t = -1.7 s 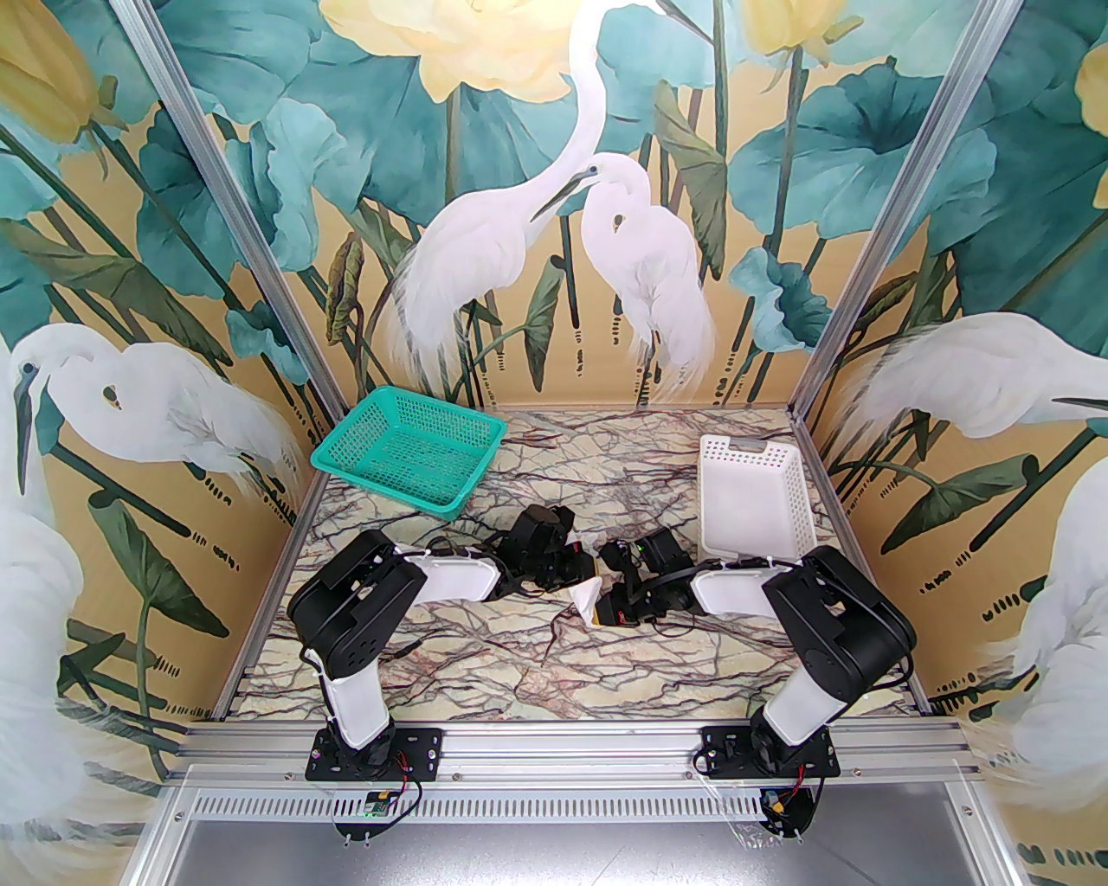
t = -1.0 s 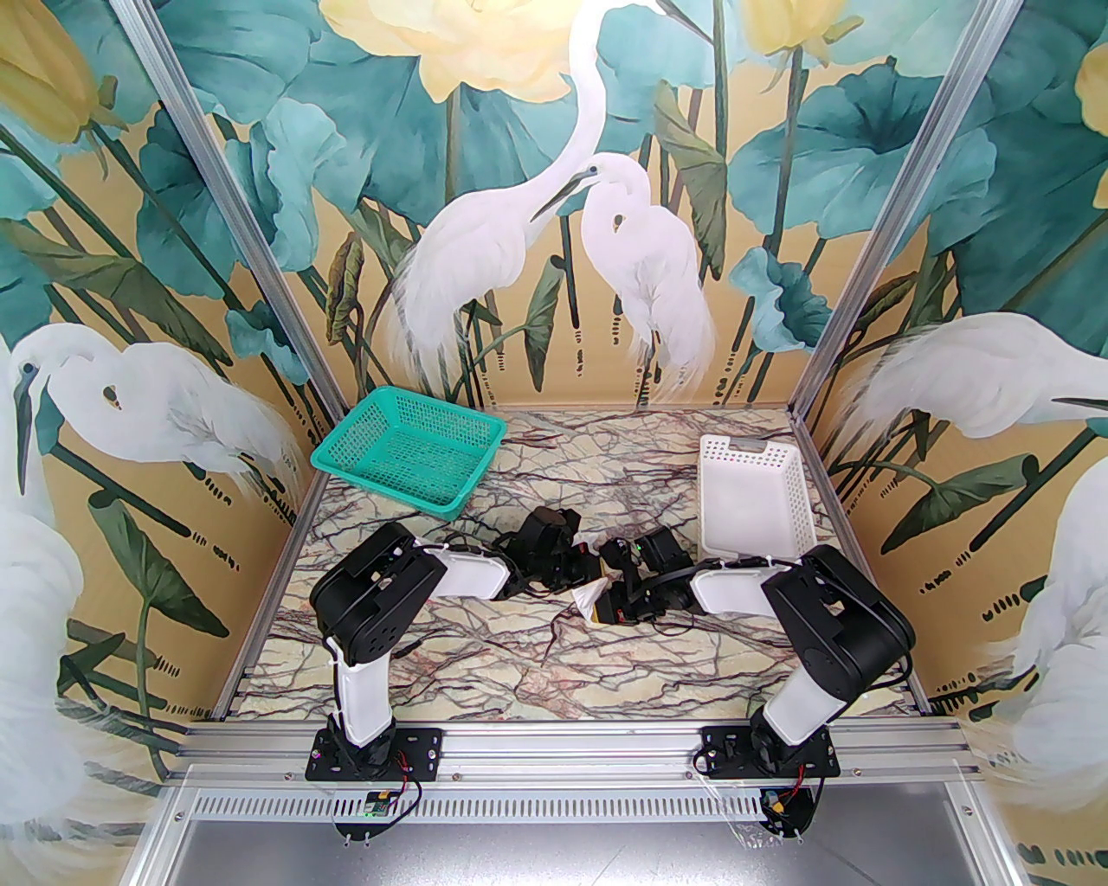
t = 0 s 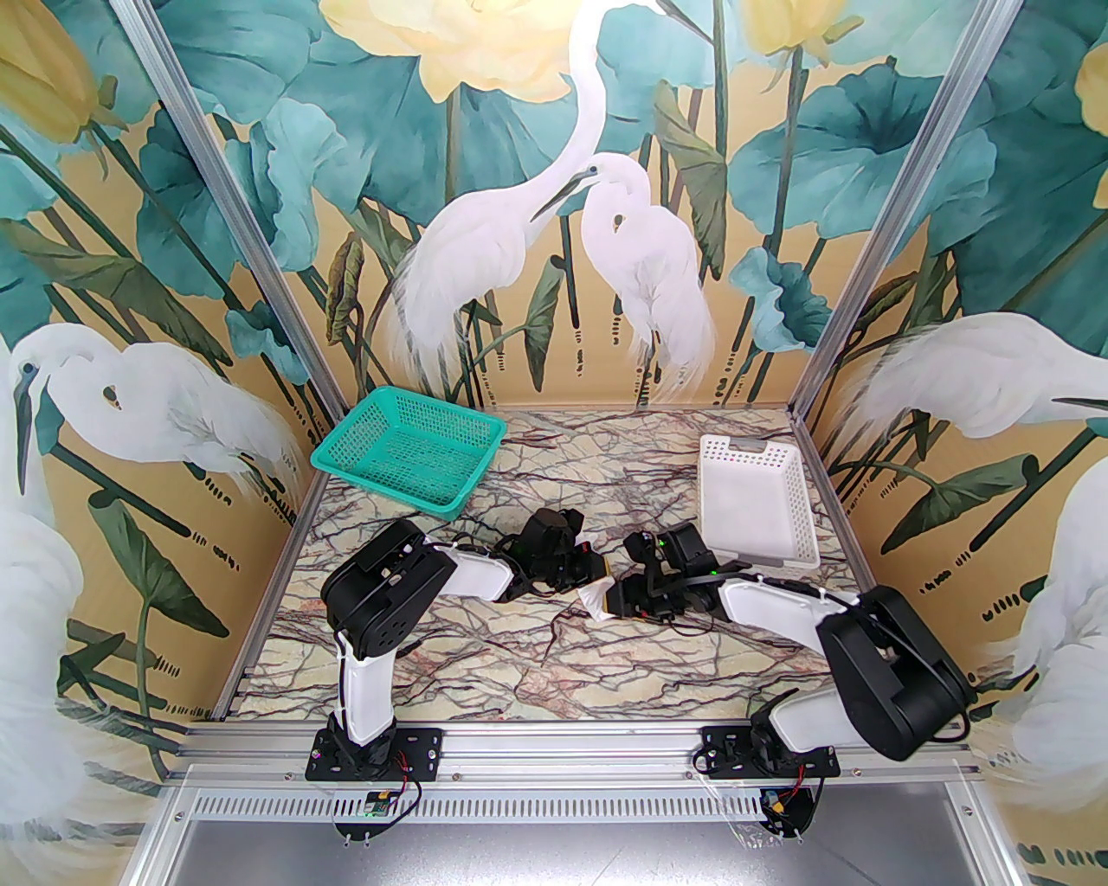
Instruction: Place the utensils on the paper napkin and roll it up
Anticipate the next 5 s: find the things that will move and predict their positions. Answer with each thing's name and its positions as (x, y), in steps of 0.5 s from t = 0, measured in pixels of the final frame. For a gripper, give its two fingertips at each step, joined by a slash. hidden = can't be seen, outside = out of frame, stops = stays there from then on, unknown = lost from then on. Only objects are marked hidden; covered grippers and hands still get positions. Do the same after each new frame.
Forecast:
right gripper: (604, 614)/(604, 597) (604, 609)/(604, 595) (604, 603)/(604, 593) (603, 601)/(603, 592) (597, 598)/(597, 589) (601, 597)/(601, 588) (601, 597)/(601, 588) (602, 588)/(602, 581) (600, 590)/(600, 583) (599, 595)/(600, 582) (601, 599)/(604, 581)

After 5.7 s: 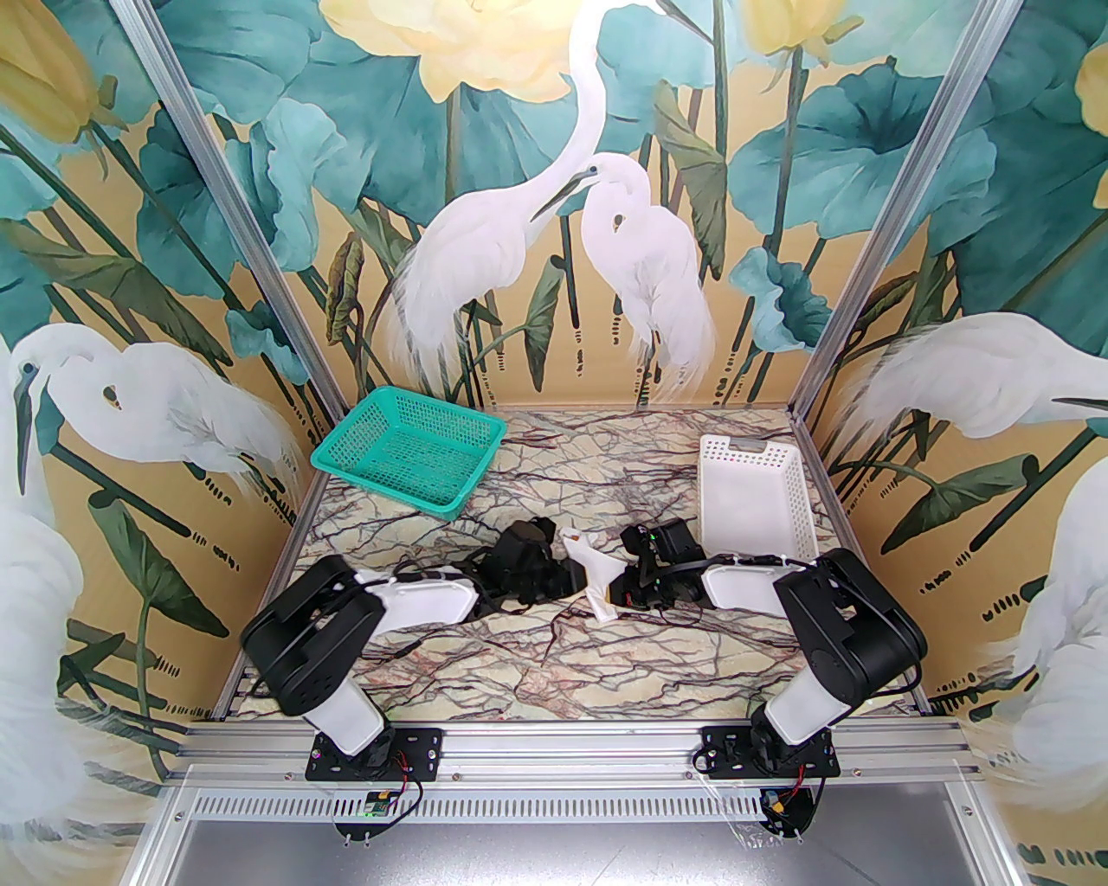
white paper napkin: (596, 571) (597, 572) (598, 572) (599, 573) (600, 574) (600, 573) (598, 566) (594, 539) (598, 506) (601, 497) (604, 496)
orange plastic fork: (587, 564) hidden hidden hidden hidden hidden (592, 556) (586, 531) (589, 498) (593, 490) (595, 489)
left gripper: (587, 594)/(589, 573) (589, 595)/(592, 574) (591, 596)/(595, 575) (593, 597)/(598, 577) (600, 597)/(604, 579) (601, 593)/(603, 580) (597, 582)/(597, 577) (589, 556)/(587, 553) (593, 522)/(590, 520) (598, 514)/(594, 512) (601, 514)/(597, 512)
right gripper: (606, 602)/(611, 581) (606, 602)/(611, 581) (606, 602)/(611, 581) (606, 602)/(611, 581) (606, 602)/(611, 581) (607, 598)/(611, 582) (611, 588)/(614, 578) (625, 563)/(631, 551) (626, 562)/(648, 535) (601, 563)/(627, 536) (598, 551)/(618, 537)

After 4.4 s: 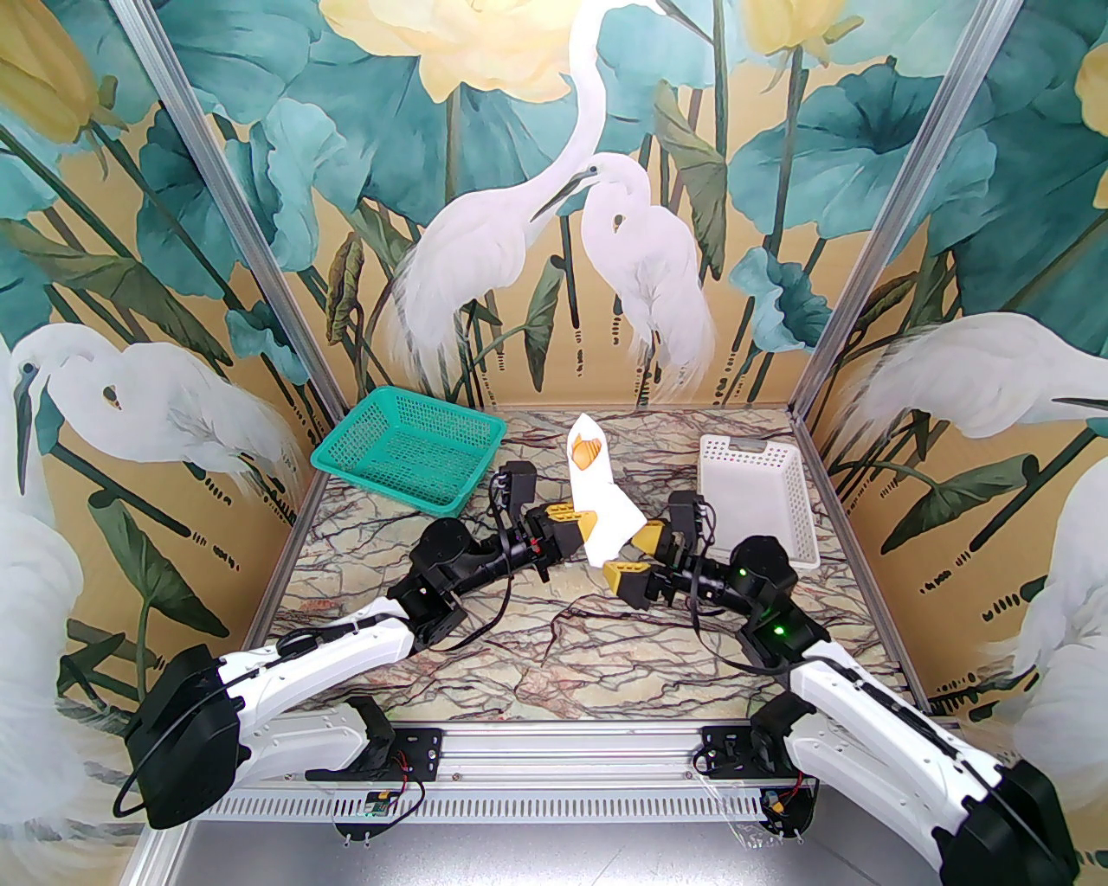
white paper napkin: (601, 497) (604, 497) (601, 495) (604, 498) (590, 512) (594, 512) (594, 512) (590, 511) (585, 511) (581, 508) (576, 503)
orange plastic fork: (592, 490) (596, 490) (594, 486) (596, 490) (582, 505) (583, 505) (582, 505) (578, 504) (575, 502) (571, 500) (567, 497)
left gripper: (597, 514)/(594, 512) (601, 514)/(597, 512) (601, 512)/(597, 511) (576, 509)/(563, 491) (592, 526)/(575, 505) (599, 523)/(586, 513) stops
right gripper: (602, 566)/(628, 536) (597, 552)/(620, 536) (602, 545)/(611, 540) (604, 549)/(609, 545) (596, 564)/(601, 561) (596, 566)/(601, 563) (600, 560)/(605, 555) (609, 541)/(615, 534) (619, 522)/(626, 512) (615, 508)/(621, 498) (602, 497)/(607, 488)

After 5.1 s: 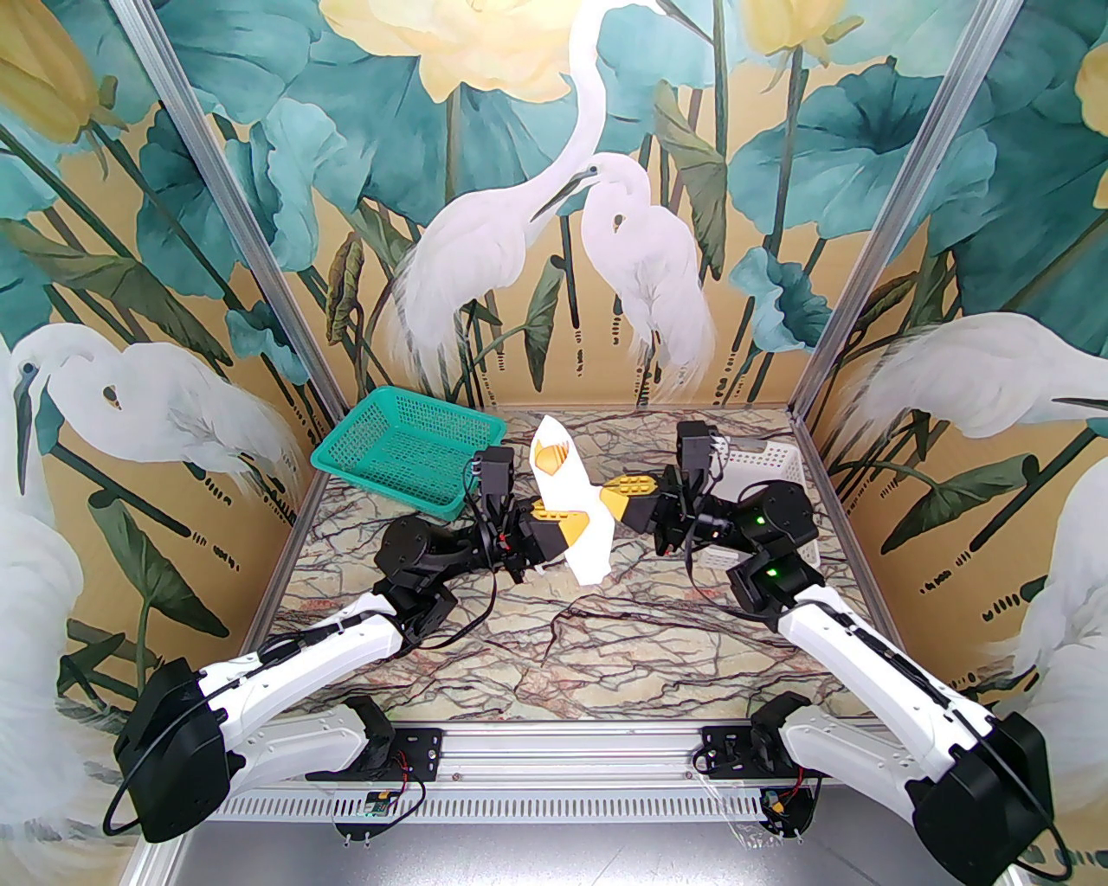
white paper napkin: (575, 502) (571, 499) (570, 495) (568, 491) (570, 490) (564, 483) (563, 479) (567, 478) (566, 476) (563, 472) (559, 468)
orange plastic fork: (566, 497) (562, 494) (555, 488) (555, 484) (556, 481) (549, 473) (549, 469) stops
left gripper: (589, 514)/(585, 512) (585, 510)/(582, 508) (579, 502)/(576, 500) (579, 498)/(575, 496) (580, 497)/(576, 495) (573, 486)/(569, 484) (573, 482)/(569, 480) stops
right gripper: (599, 495)/(604, 486) (598, 505)/(602, 483) (602, 535)/(612, 496) (585, 554)/(601, 526) (585, 550)/(597, 542) (603, 546)/(613, 516) (609, 510)/(617, 482) (608, 468)/(612, 458) (601, 461)/(605, 456) (584, 463)/(587, 457) (572, 465)/(576, 460)

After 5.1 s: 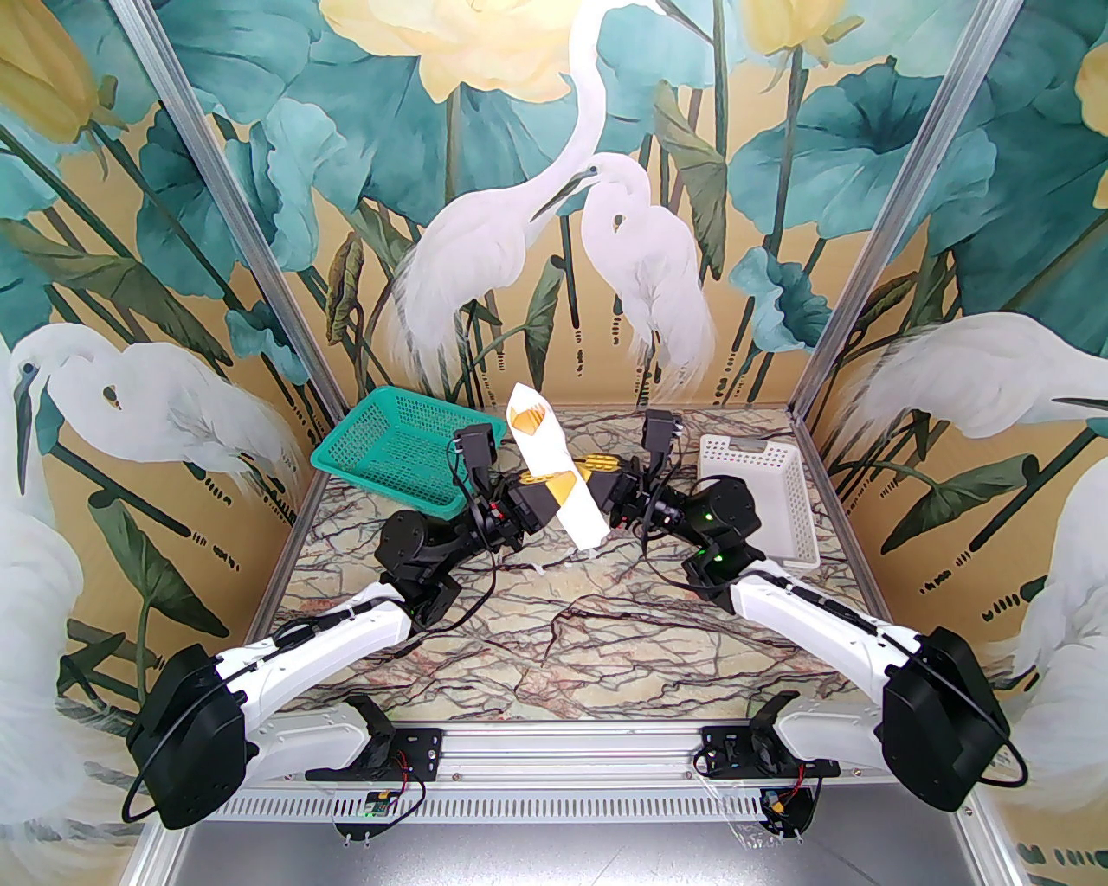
white paper napkin: (557, 467) (556, 462) (558, 463) (547, 482) (549, 491) (549, 491) (549, 491) (550, 490) (556, 488) stops
orange plastic fork: (551, 460) (547, 457) (550, 458) (535, 475) (539, 485) (542, 485) (544, 483) (547, 481) stops
left gripper: (575, 474)/(571, 472) (573, 469)/(570, 467) (575, 470)/(572, 468) (556, 484)/(552, 482) (556, 495)/(553, 491) stops
right gripper: (570, 466)/(573, 460) (566, 471)/(570, 466) (572, 480)/(576, 475) (632, 492)/(634, 487) (577, 508)/(588, 492) (564, 521)/(576, 502) (553, 530)/(568, 510) (548, 532)/(564, 515) (554, 531)/(567, 516) (558, 536)/(571, 519) (568, 538)/(582, 519)

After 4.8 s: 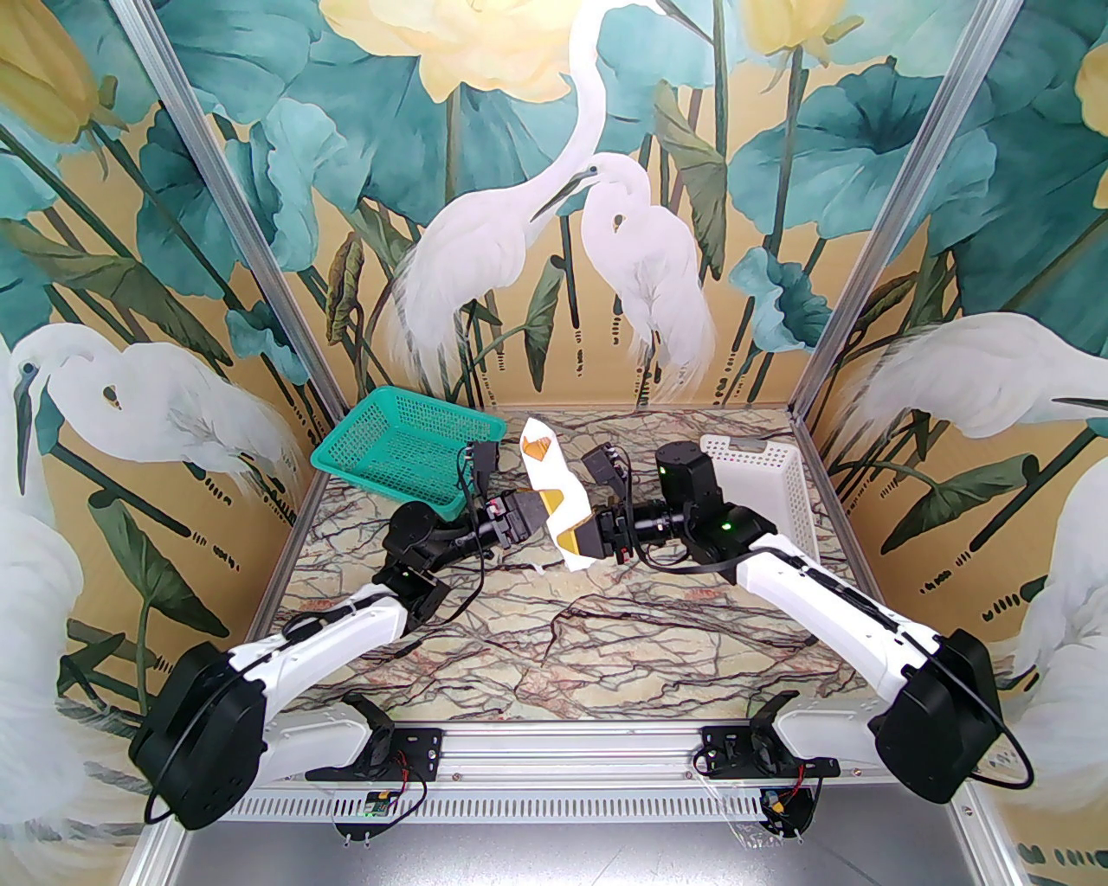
right gripper: (556, 540)/(571, 521) (583, 536)/(594, 517) (609, 533)/(616, 512) (592, 533)/(600, 513) (575, 533)/(583, 514) (566, 536)/(576, 518) (560, 531)/(569, 516) stops

